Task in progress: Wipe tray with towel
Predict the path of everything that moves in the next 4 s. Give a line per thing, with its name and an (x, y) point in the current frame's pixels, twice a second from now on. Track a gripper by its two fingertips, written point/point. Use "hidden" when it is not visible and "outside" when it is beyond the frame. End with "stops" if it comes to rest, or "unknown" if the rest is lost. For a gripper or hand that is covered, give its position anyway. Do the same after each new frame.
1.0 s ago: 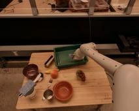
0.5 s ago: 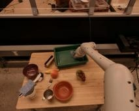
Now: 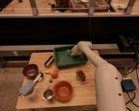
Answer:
small gray-blue towel: (69, 52) (62, 54) (60, 59) (65, 59) (72, 57) (74, 54) (70, 52) (65, 53) (65, 56)
robot's right gripper: (71, 53)/(71, 52) (63, 55)/(63, 54) (61, 58)/(61, 58) (66, 60)/(65, 59) (74, 58)/(74, 57) (76, 54)/(76, 54) (71, 52)/(71, 51) (65, 53)/(65, 53) (65, 56)/(65, 56)

